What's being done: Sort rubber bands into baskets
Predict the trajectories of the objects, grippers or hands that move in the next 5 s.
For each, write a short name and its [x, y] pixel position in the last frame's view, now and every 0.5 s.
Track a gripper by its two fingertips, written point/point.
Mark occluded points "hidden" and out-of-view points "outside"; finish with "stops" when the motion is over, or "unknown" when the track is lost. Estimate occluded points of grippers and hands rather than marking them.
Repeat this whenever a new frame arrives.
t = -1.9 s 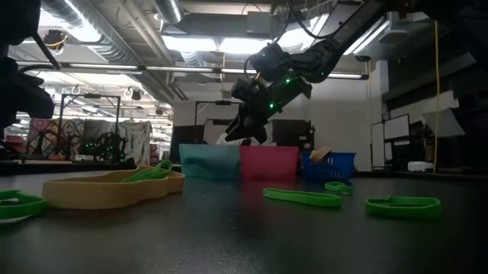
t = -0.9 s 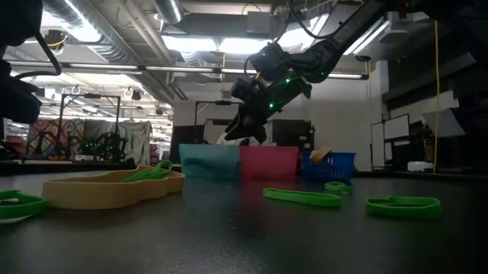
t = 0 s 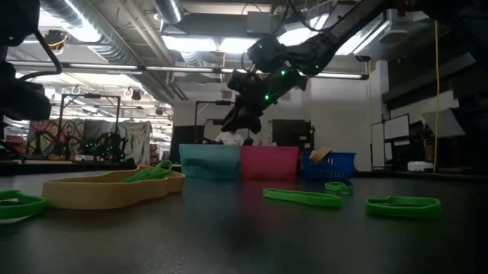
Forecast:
small green rubber band: [339, 188] [339, 188] [339, 188] [339, 188] [339, 188] [339, 188] [339, 188] [339, 188] [338, 188] [337, 188] [314, 178]
green rubber band: hidden [17, 169] [162, 113] [207, 88] [249, 101] [263, 122] hidden hidden hidden hidden hidden
left gripper: outside [26, 163]/[32, 163] [169, 105]/[172, 104] [211, 82]/[214, 80] [251, 93]/[254, 92] [264, 113]/[267, 111] [261, 118]/[269, 115] [261, 123]/[271, 118] [261, 125]/[270, 121] [260, 126]/[270, 122] [265, 124]/[274, 119]
right gripper: [221, 126]/[222, 131] [225, 98]/[227, 104] [281, 48]/[284, 53] [312, 53]/[316, 58] [345, 102]/[360, 99] [336, 142]/[355, 140] [322, 149]/[338, 150] [322, 169]/[336, 172] [324, 183]/[333, 186] [327, 183]/[332, 186] [300, 170]/[304, 172]

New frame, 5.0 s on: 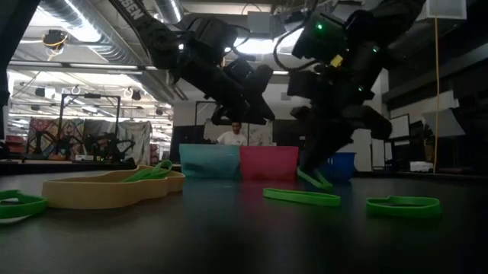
small green rubber band: [314, 178] [271, 147] [272, 139] [273, 130] [272, 128] hidden hidden hidden hidden hidden hidden
left gripper: [265, 124]/[274, 119] [246, 99]/[254, 94] [216, 89]/[223, 85] [186, 80]/[193, 77] [174, 73]/[181, 71] [168, 81]/[174, 79] [161, 123]/[169, 120] [156, 165]/[166, 163] [159, 169]/[169, 169] [160, 169]/[169, 170] [166, 166]/[170, 167]
right gripper: [300, 170]/[304, 172] [267, 132]/[271, 135] [269, 125]/[272, 128] [270, 118]/[274, 120] [269, 115]/[273, 118] stops

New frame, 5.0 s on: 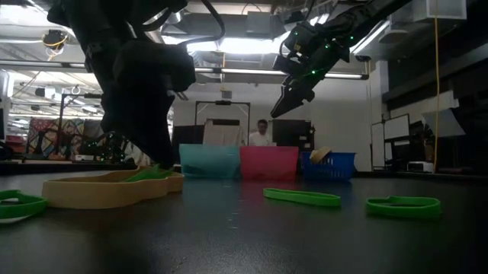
green rubber band: [152, 174] [180, 147] [243, 100] [251, 112] [258, 123] [264, 132] hidden hidden hidden hidden hidden
green rubber band: [403, 206] [403, 206] [403, 206] [403, 206] [403, 206] [403, 206] [403, 206] [403, 206] [401, 206] [397, 206] [392, 206]
curled green rubber band: [140, 177] [148, 169] [120, 180] stops
left gripper: [165, 168]/[169, 169] [188, 134]/[192, 134] [246, 86]/[250, 85] [252, 99]/[256, 98] [257, 113]/[261, 111] [261, 126]/[266, 123] [256, 131]/[266, 126] [256, 133]/[266, 128] stops
right gripper: [270, 113]/[273, 118] [274, 110]/[276, 115] [294, 86]/[299, 89] [330, 95]/[347, 94] [366, 104]/[395, 100] [399, 120]/[438, 114] [397, 135]/[441, 132] [405, 166]/[457, 168] [409, 187]/[450, 191] [408, 200]/[433, 204] [407, 203]/[418, 205]

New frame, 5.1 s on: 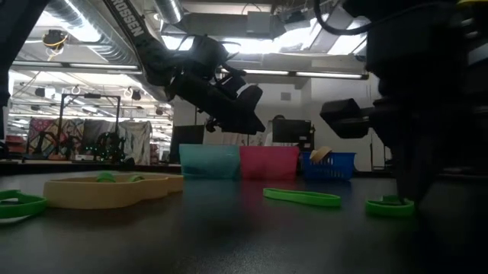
green rubber band: [390, 205] [335, 180] [268, 119] [268, 132] [267, 127] [265, 126] hidden hidden hidden hidden hidden
green rubber band: [17, 205] [17, 205] [17, 205] [17, 205] [17, 205] [17, 205] [18, 205] [18, 206] [17, 206] [18, 205] [99, 74]
left gripper: [254, 135]/[265, 130] [258, 118]/[268, 113] [230, 94]/[238, 90] [187, 92]/[193, 86] [138, 95]/[144, 93] [73, 131]/[80, 130] [30, 189]/[39, 188] [8, 204]/[18, 204] [1, 205]/[8, 205] [0, 199]/[2, 199] [101, 64]/[106, 63]
right gripper: [407, 203]/[415, 204] [329, 161]/[335, 162] [284, 114]/[288, 115] [275, 123]/[279, 126] [273, 121]/[276, 124] [270, 119]/[274, 123] [268, 119]/[274, 123] [268, 119]/[274, 123] [268, 119]/[274, 123] [270, 118]/[275, 121] [273, 92]/[278, 97]

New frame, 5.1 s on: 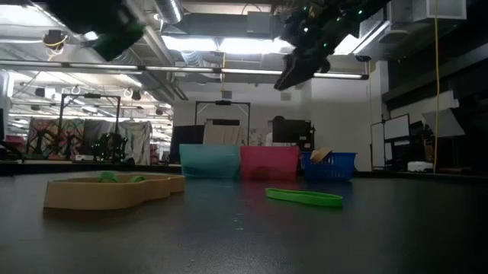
green rubber band: [120, 42] [226, 69] [262, 95] [266, 111] hidden hidden hidden hidden hidden hidden hidden
green rubber band: [304, 197] [304, 197] [304, 197] [304, 197] [304, 197] [304, 197] [304, 197] [304, 197] [304, 197] [310, 197] [315, 198]
left gripper: [127, 30]/[133, 29] [231, 63]/[237, 61] [258, 89]/[262, 87] [259, 109]/[263, 106] [251, 116]/[258, 113] [244, 124]/[252, 121] [217, 104]/[226, 96] [210, 94]/[218, 81] [204, 94]/[213, 78] stops
right gripper: [274, 85]/[279, 91] [310, 60]/[318, 60] [343, 32]/[358, 25] [339, 42]/[360, 31] [320, 94]/[343, 85] [300, 146]/[327, 139] [294, 145]/[316, 142] [265, 128]/[289, 126] [259, 170]/[287, 175] [261, 179]/[291, 184] [262, 188]/[294, 193]

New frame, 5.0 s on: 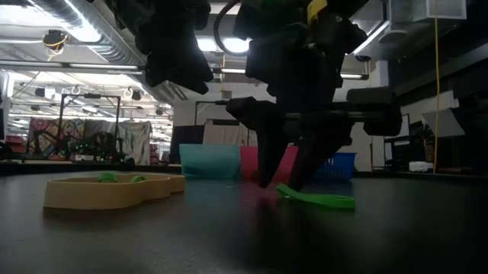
green rubber band: [315, 198] [315, 196] [313, 190] [274, 155] [264, 133] [267, 136] [269, 135] hidden hidden hidden hidden
wide tan rubber band: [114, 191] [113, 191] [111, 191] [111, 191] [111, 191] [111, 191] [111, 191] [110, 191] [106, 191] [101, 190] [98, 190]
left gripper: [204, 94]/[213, 79] [204, 94]/[213, 79] [204, 94]/[213, 79] [183, 97]/[191, 86] [152, 98]/[161, 89] [143, 94]/[156, 72] [138, 106]/[149, 86] [114, 158]/[117, 147] [116, 167]/[124, 160] [119, 176]/[130, 173] [120, 183]/[136, 183]
right gripper: [262, 188]/[294, 193] [266, 191]/[292, 193] [277, 193]/[284, 196] [261, 142]/[265, 144] [259, 121]/[263, 123] [264, 125]/[267, 127] stops

